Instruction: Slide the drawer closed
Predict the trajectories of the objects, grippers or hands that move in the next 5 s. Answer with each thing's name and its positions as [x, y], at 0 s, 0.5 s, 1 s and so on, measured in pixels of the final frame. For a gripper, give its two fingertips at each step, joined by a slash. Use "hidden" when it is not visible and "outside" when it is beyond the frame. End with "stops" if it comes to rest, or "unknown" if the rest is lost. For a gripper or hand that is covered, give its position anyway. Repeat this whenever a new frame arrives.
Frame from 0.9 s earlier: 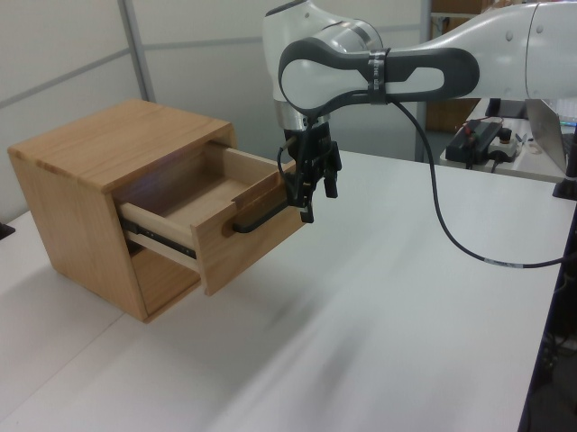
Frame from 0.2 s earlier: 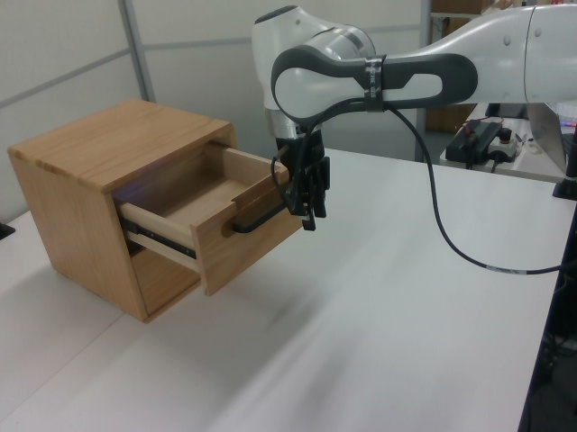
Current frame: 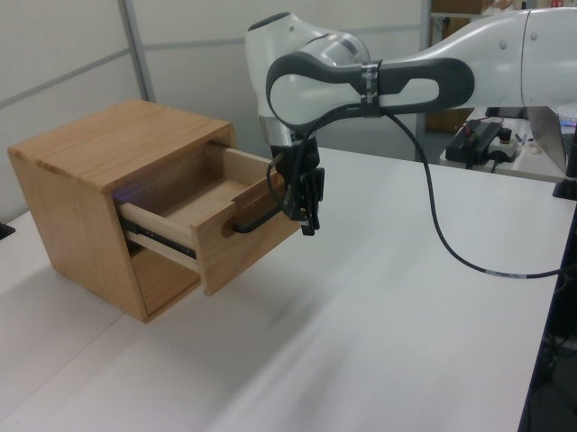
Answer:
wooden drawer with black handle: [213, 205] [213, 205] [200, 200] [188, 195] [174, 189] [154, 180] [141, 175] stops
gripper: [312, 230]/[307, 237] [293, 248]/[293, 248] [271, 248]/[270, 248] [262, 233]/[262, 233] [244, 195]/[244, 195] [215, 202]/[215, 203] [197, 190]/[197, 190] [203, 193]/[203, 193] [262, 205]/[262, 205] [316, 193]/[309, 202] [326, 180]/[307, 202]

